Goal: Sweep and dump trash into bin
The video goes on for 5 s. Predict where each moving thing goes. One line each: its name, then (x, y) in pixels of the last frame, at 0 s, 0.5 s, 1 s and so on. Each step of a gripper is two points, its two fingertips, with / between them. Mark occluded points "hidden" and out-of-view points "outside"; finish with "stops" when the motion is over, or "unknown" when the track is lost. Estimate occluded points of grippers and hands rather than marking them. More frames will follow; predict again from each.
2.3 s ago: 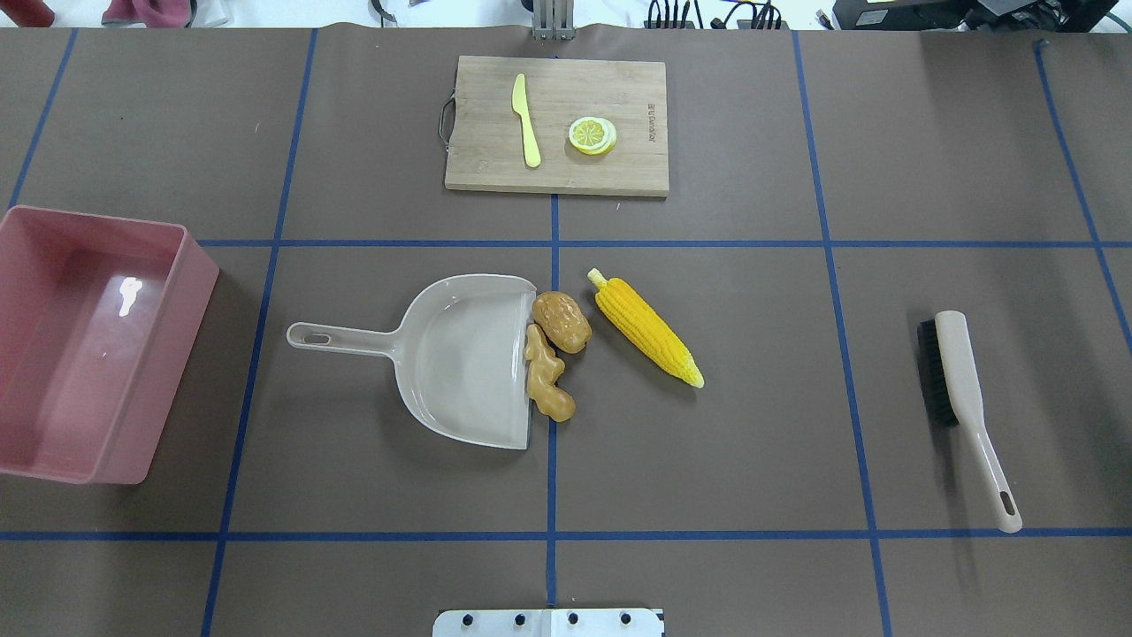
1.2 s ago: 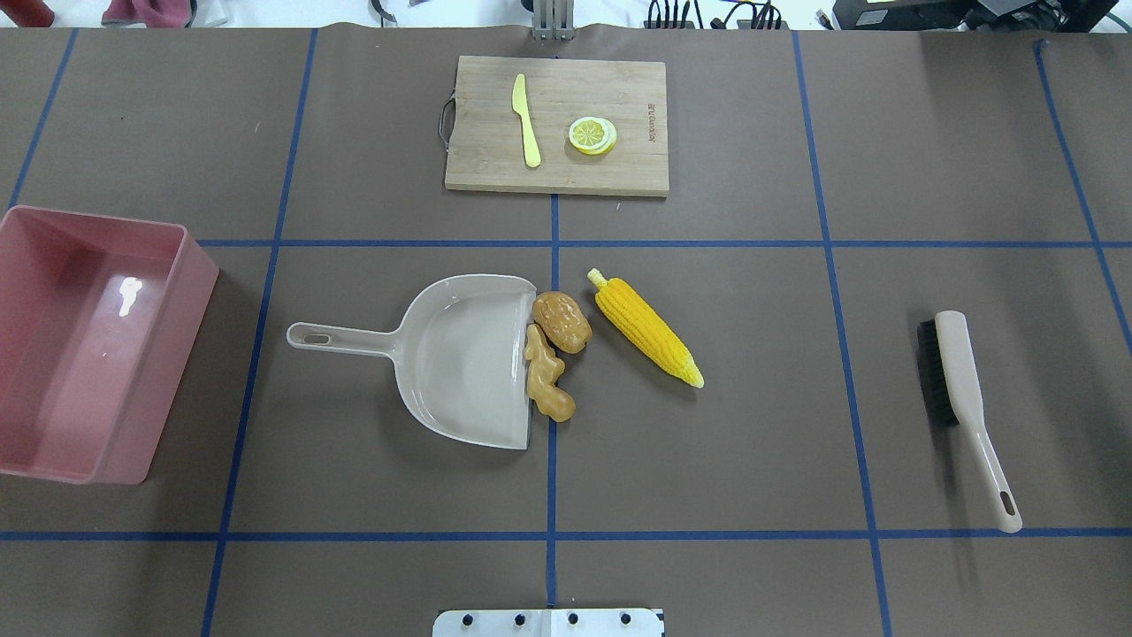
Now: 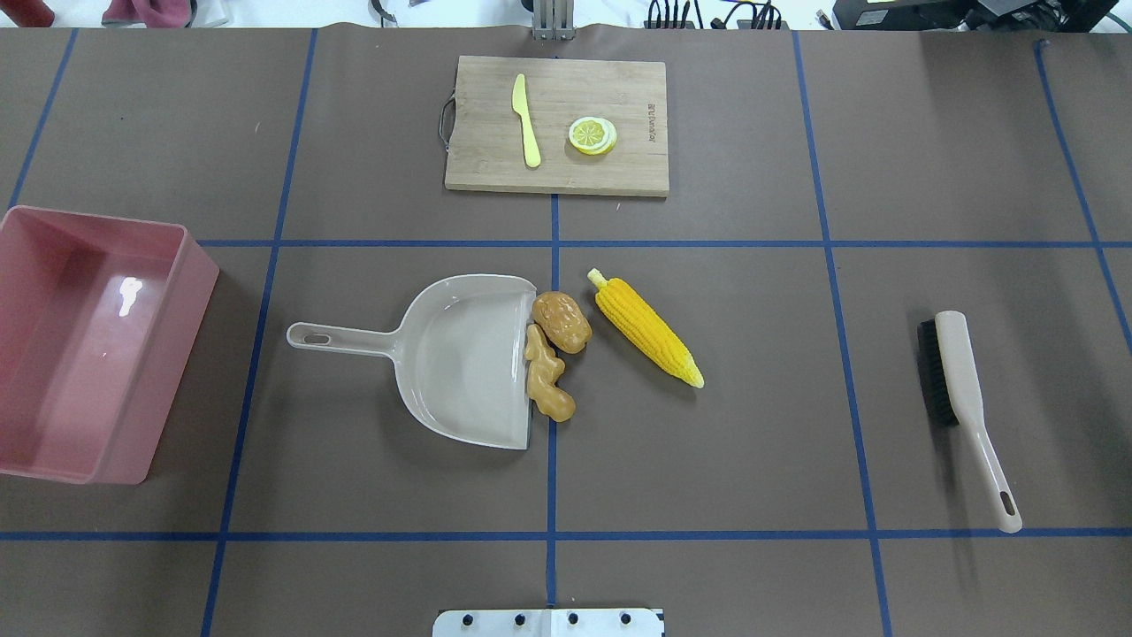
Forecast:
white hand brush with black bristles: (964, 403) (964, 403) (964, 403) (964, 403) (964, 403) (964, 403) (964, 403) (964, 403) (964, 403) (967, 404) (973, 381)
robot's right gripper: outside outside outside (1130, 262)/outside (1062, 339)/outside (974, 401)/(1042, 404) (961, 440)/(1029, 442) (949, 468)/(1018, 473) (947, 479)/(1011, 483) (968, 487)/(1000, 489) (971, 477)/(992, 479)

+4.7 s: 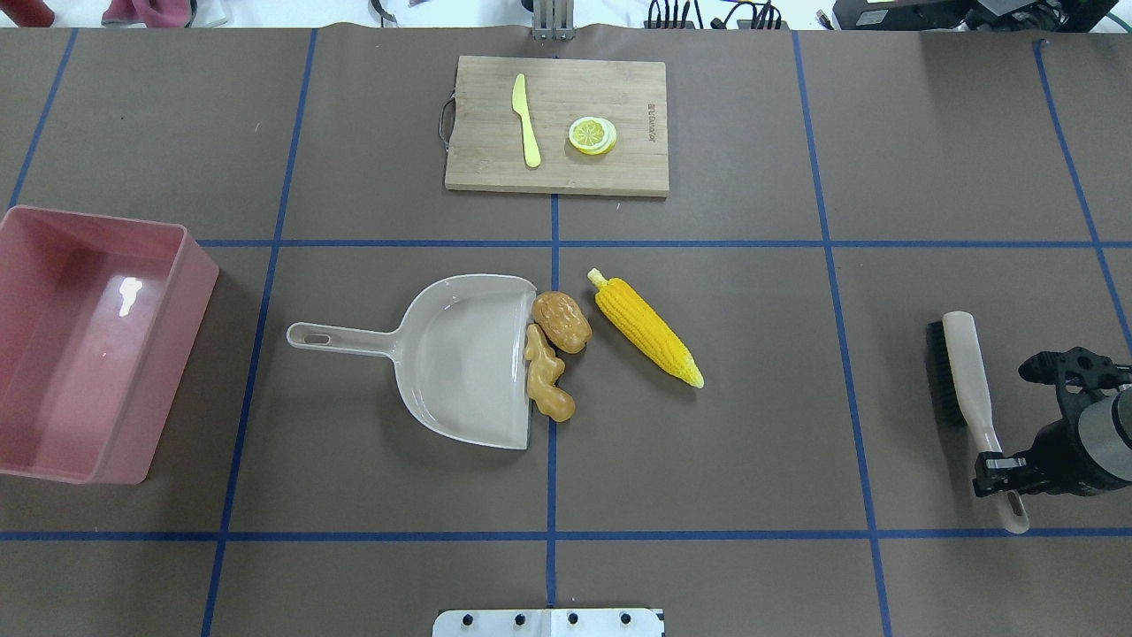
white hand brush with black bristles: (971, 405) (974, 370) (995, 322) (982, 301) (933, 279) (830, 278) (775, 337) (726, 350) (668, 342) (604, 341) (551, 365)
yellow corn cob: (646, 329) (646, 329) (646, 329) (646, 329) (646, 329) (646, 329) (646, 329) (646, 329) (631, 329) (574, 326) (525, 333)
brown potato: (561, 322) (561, 322) (561, 322) (561, 322) (561, 322) (561, 322) (561, 322) (561, 322) (561, 322) (534, 327) (484, 331)
tan ginger root: (547, 375) (547, 375) (547, 375) (547, 375) (547, 375) (547, 375) (547, 375) (547, 375) (547, 375) (529, 387) (493, 404)
robot's left gripper: outside outside outside (43, 214)/(89, 256) (212, 236)/(240, 293) (267, 247)/(273, 319) (286, 274)/(279, 342) (299, 293)/(290, 359) (320, 309)/(309, 374) (325, 318)/(313, 382) (334, 326)/(325, 373)
robot's right gripper: (973, 488)/(999, 490) (972, 465)/(992, 466) (1000, 419)/(1021, 418) (1032, 402)/(1054, 396) (970, 356)/(993, 348) (848, 361)/(871, 356) (793, 421)/(815, 417) (741, 434)/(762, 430) (682, 422)/(702, 419) (608, 419)/(627, 417) (547, 449)/(567, 448)

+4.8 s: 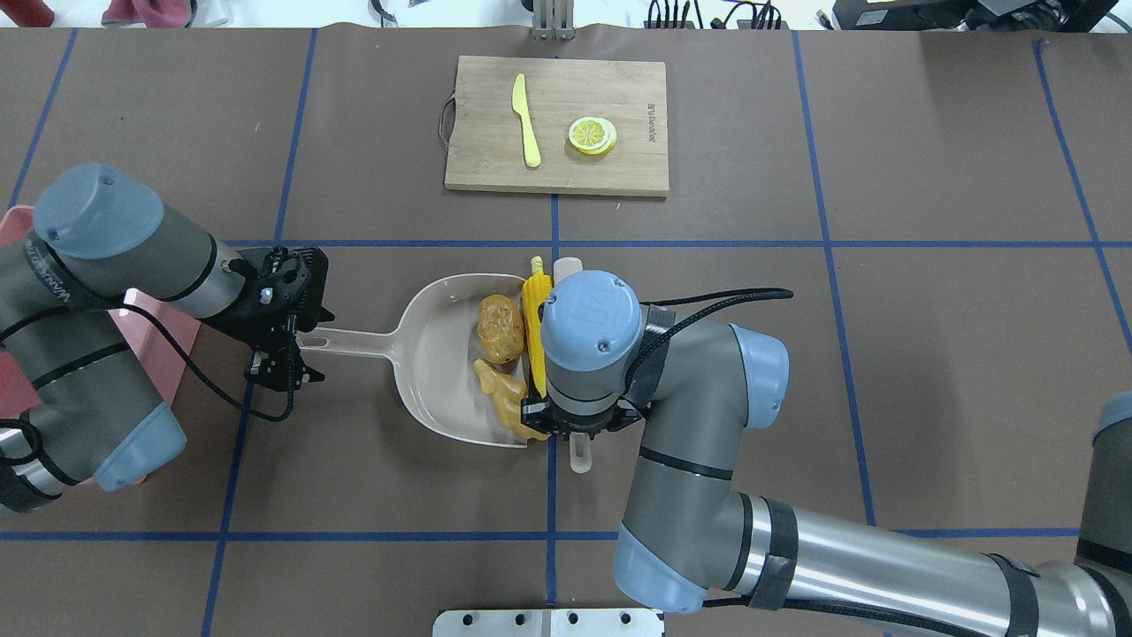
white hand brush with black bristles: (568, 352) (527, 384) (495, 403) (507, 401) (566, 402) (640, 400) (781, 340) (897, 312) (925, 315) (931, 322) (931, 333)
white dustpan: (446, 359) (444, 359) (444, 359) (447, 356) (453, 355) (461, 353) (454, 300) (348, 223) (208, 234) (78, 282) (0, 317)
yellow corn cob: (541, 331) (502, 337) (475, 338) (480, 337) (487, 335) (495, 332) (484, 280) (379, 201) (234, 214) (95, 265) (10, 304)
brown potato: (501, 329) (461, 334) (432, 339) (436, 338) (442, 336) (449, 332) (436, 286) (328, 222) hidden hidden hidden
tan ginger root: (508, 400) (471, 409) (448, 407) (453, 406) (460, 404) (468, 402) (465, 355) (370, 286) (232, 293) (96, 330) (13, 357)
robot's left gripper: (330, 321)/(319, 379) (335, 333)/(329, 366) (337, 338)/(332, 361) (341, 336)/(337, 359) (341, 335)/(336, 359) (354, 330)/(349, 354) (354, 304)/(351, 329) (224, 234)/(226, 261) outside outside outside
robot's right gripper: (570, 434)/(590, 432) (518, 469)/(538, 469) (476, 490)/(496, 492) (478, 490)/(499, 493) (529, 487)/(550, 489) (626, 494)/(648, 495) (785, 434)/(808, 432) (924, 401)/(945, 397) (961, 389)/(982, 387) (946, 399)/(966, 400) (932, 425)/(952, 426)

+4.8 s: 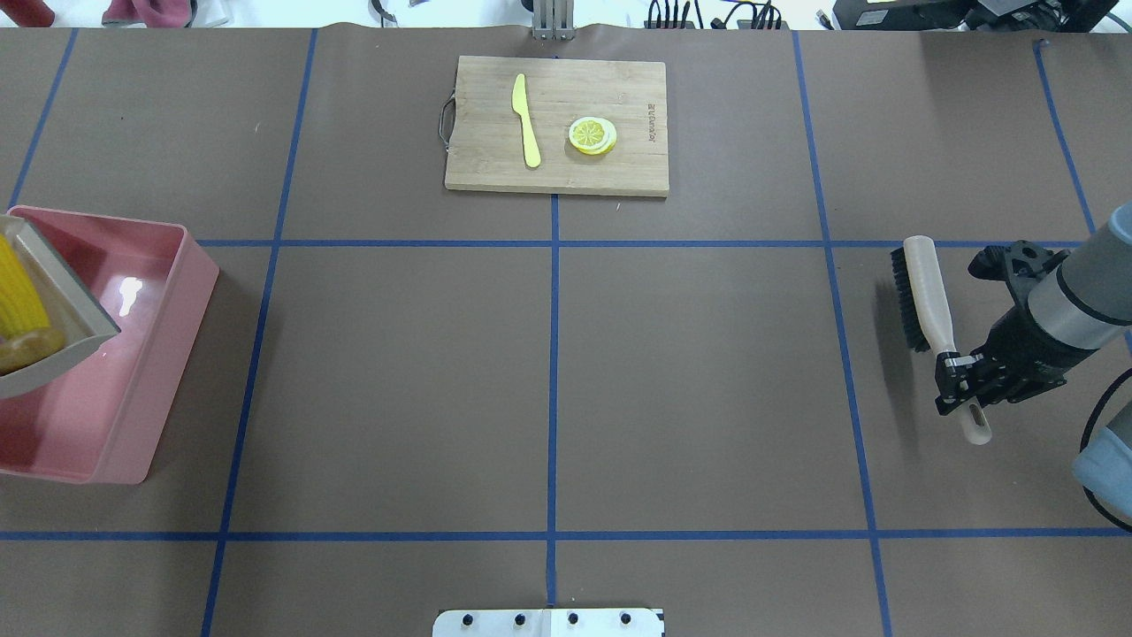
white hand brush with black bristles: (934, 326) (928, 343) (922, 361) (918, 368) stops
white dustpan: (0, 310) (0, 327) (0, 345) (0, 348) (0, 345) (0, 323) (0, 300) (105, 303) (297, 317) (417, 338) (474, 354)
yellow corn cob: (12, 296) (7, 317) (2, 338) (45, 340) (112, 333) (118, 338) stops
brown potato: hidden hidden hidden hidden (0, 320) (40, 317) (84, 314) hidden (99, 310) hidden hidden
tan ginger root: (16, 352) (9, 364) (2, 376) (38, 374) (93, 363) (107, 370) (118, 377) hidden (122, 380) hidden hidden
robot's left gripper: outside outside outside outside outside outside outside outside (183, 301)/(178, 327) (321, 320)/(316, 344) (373, 322)/(367, 347)
robot's right gripper: (939, 410)/(959, 411) (927, 442)/(947, 442) (927, 450)/(947, 450) (920, 451)/(957, 451) (907, 431)/(976, 432) (947, 313)/(1020, 313) (1089, 222)/outside outside outside outside outside

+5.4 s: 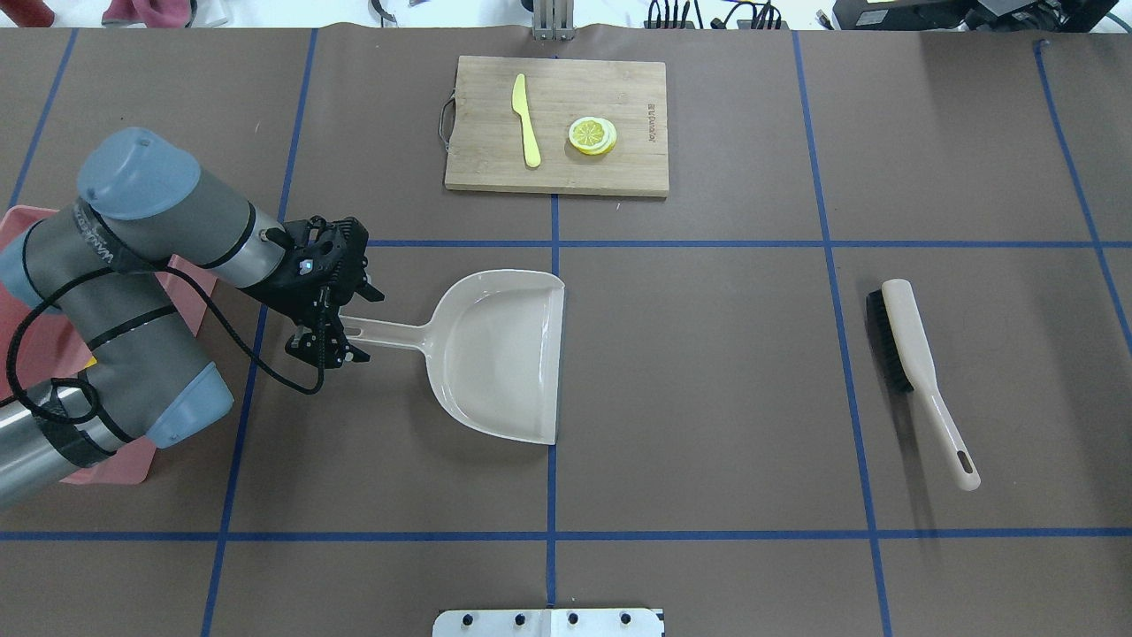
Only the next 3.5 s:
robot's left gripper: (377, 301)/(364, 353) (298, 227)/(289, 292) (85, 189)/(111, 240) outside outside outside outside outside

